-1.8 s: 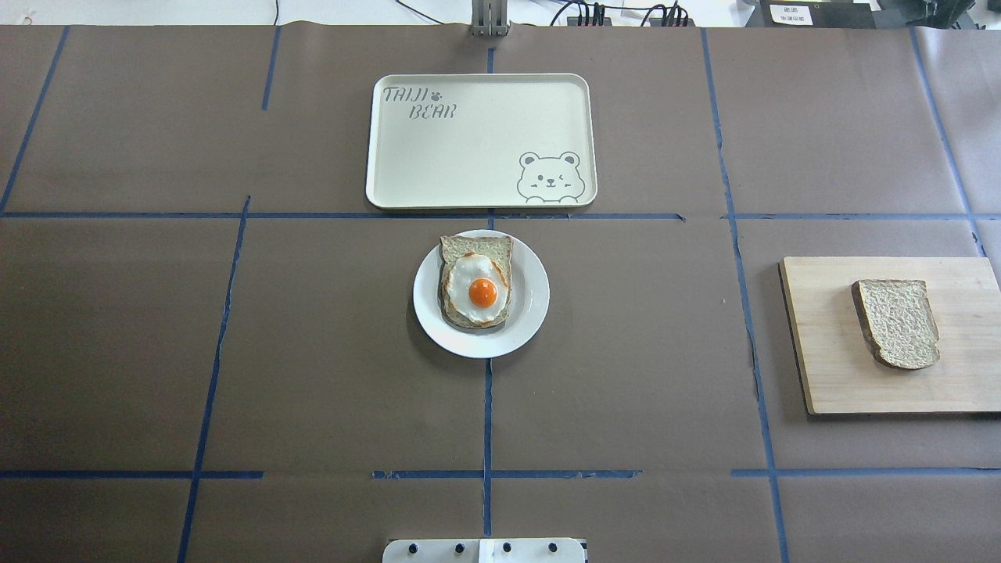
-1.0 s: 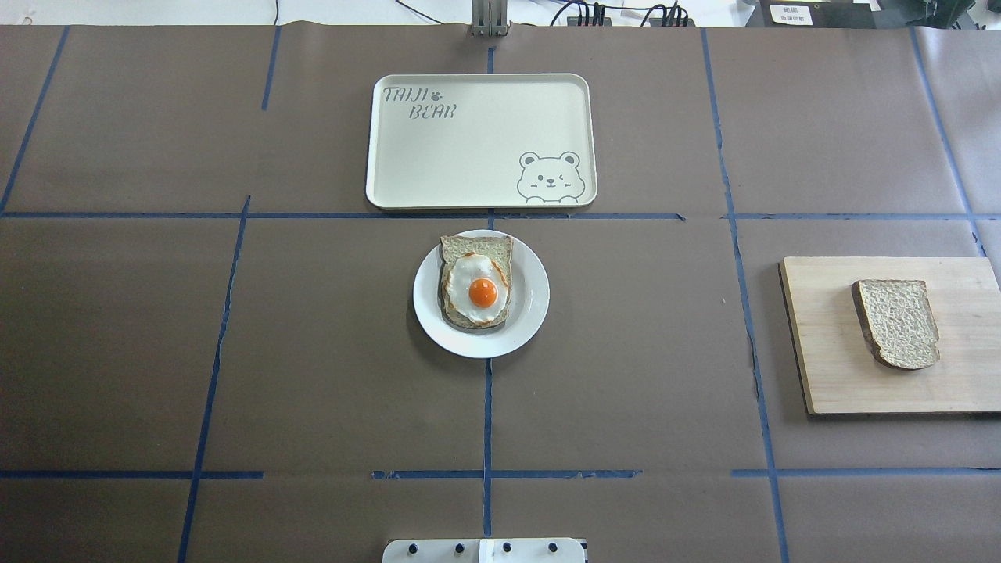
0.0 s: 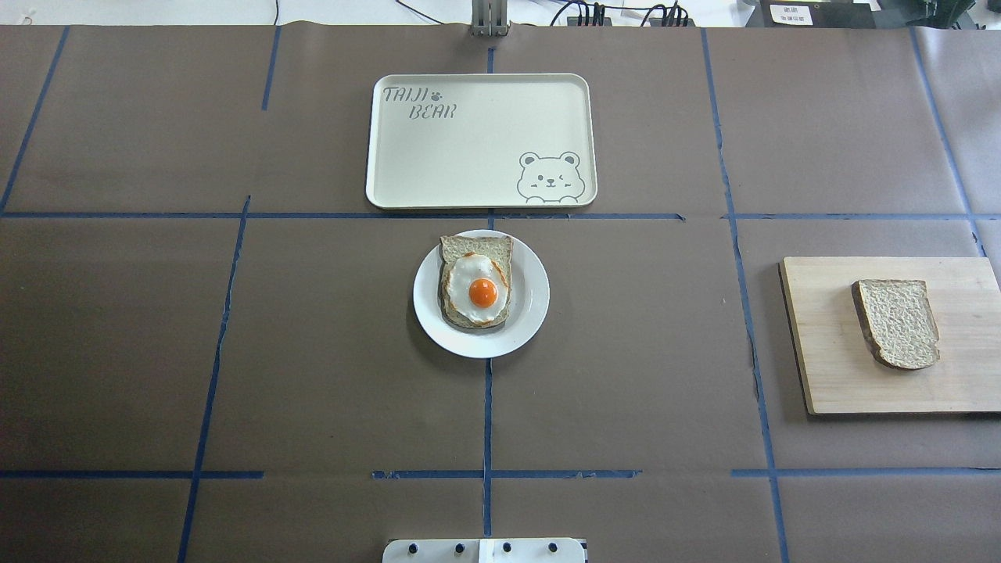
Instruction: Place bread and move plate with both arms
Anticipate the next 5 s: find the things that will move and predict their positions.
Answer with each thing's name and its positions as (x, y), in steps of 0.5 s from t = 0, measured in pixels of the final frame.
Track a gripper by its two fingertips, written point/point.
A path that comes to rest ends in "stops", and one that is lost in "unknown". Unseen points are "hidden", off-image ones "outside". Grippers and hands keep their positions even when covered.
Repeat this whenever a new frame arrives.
plain bread slice: (896, 324) (896, 324) (896, 324) (896, 324) (896, 324) (896, 324) (898, 324) (900, 323) (890, 318) (863, 259) (754, 190)
robot's right gripper: outside outside outside (937, 298)/(990, 306) (920, 310)/(969, 317) (915, 319)/(944, 322) (917, 321)/(939, 324) (929, 323)/(931, 323) (924, 316)/(925, 316) (914, 266)/(915, 266) (804, 177)/(805, 177)

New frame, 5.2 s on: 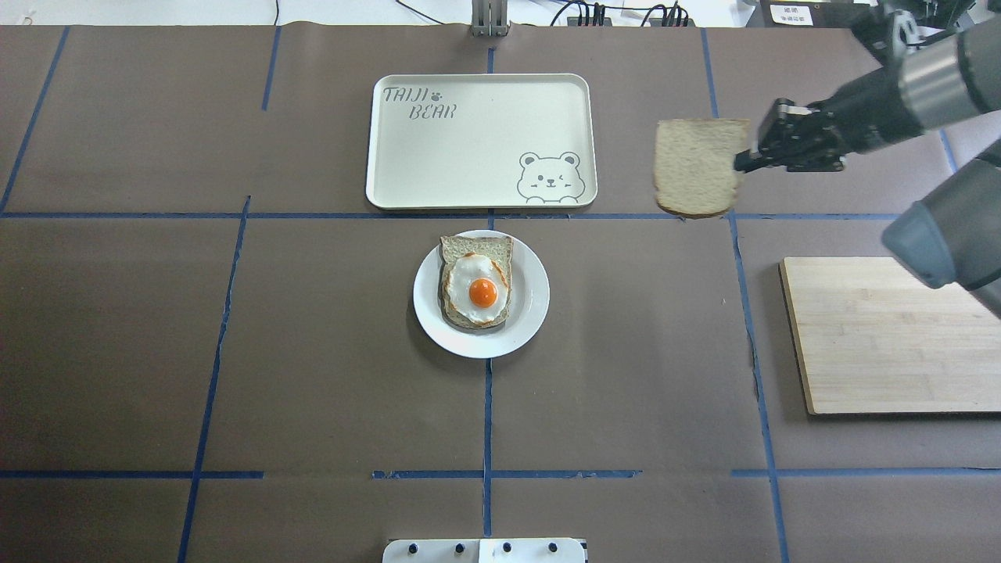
plain bread slice: (699, 167) (536, 232) (477, 285) (477, 296) stops
robot's left gripper: outside outside outside outside outside outside outside/(38, 192) (113, 196)/(162, 177) (235, 233)/(274, 201) (344, 289)/(375, 251) (396, 303)/(419, 277)
robot's right gripper: (734, 168)/(735, 169) (562, 231)/(563, 231) (507, 287)/(508, 287) (507, 299)/(511, 300) (506, 266)/(537, 273) (595, 177)/(648, 196) (752, 163)/(816, 160) (934, 193)/(997, 178) outside outside outside

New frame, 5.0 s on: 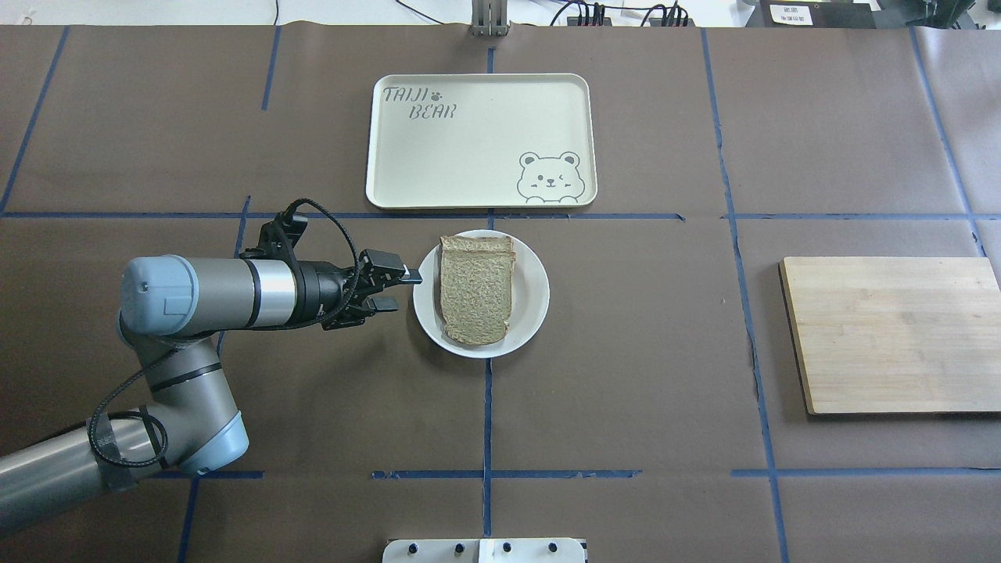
plain bread slice: (475, 297) (475, 297) (475, 297) (477, 297) (483, 292) (491, 274) (499, 256) (519, 196) (499, 130) (490, 115) (485, 118)
round white plate: (482, 294) (482, 294) (482, 294) (483, 293) (487, 290) (496, 278) (504, 266) (526, 207) (507, 138) (496, 123) (489, 125)
bread slice with fried egg: (475, 283) (475, 283) (475, 283) (476, 282) (481, 278) (489, 264) (496, 250) (514, 194) (494, 127) (484, 113) (477, 117)
robot's left gripper: (396, 304)/(419, 277) (411, 315)/(429, 294) (419, 315)/(436, 296) (426, 311)/(439, 298) (433, 308)/(442, 298) (441, 298)/(443, 296) (454, 281)/(455, 279) (480, 222)/(481, 220) (469, 159)/(469, 157) (461, 144)/(462, 142) (453, 145)/(456, 137)

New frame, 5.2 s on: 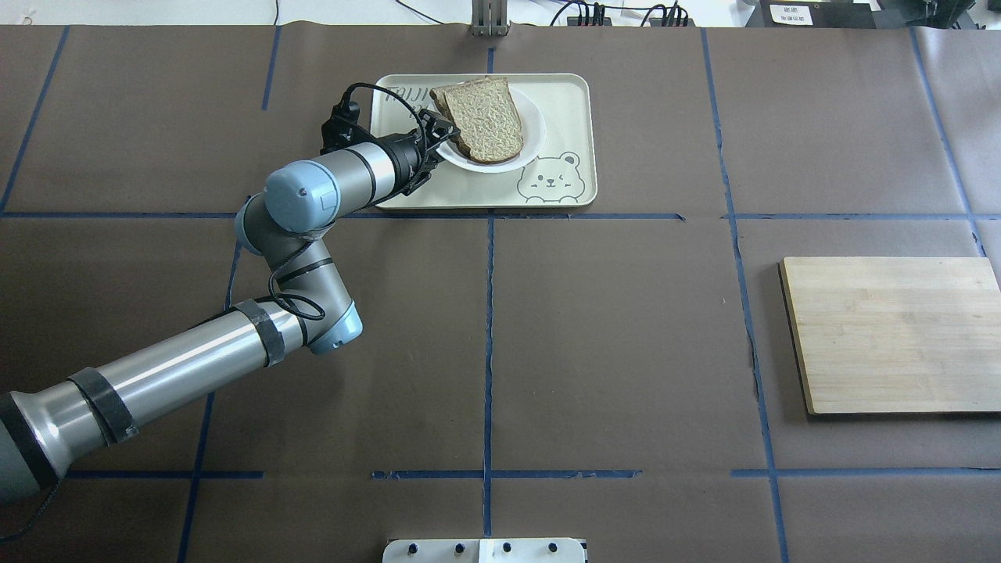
robot's left gripper: (446, 149)/(455, 129) (380, 152)/(408, 108) (250, 133)/(299, 96) (79, 155)/(147, 144) outside outside outside outside outside stops

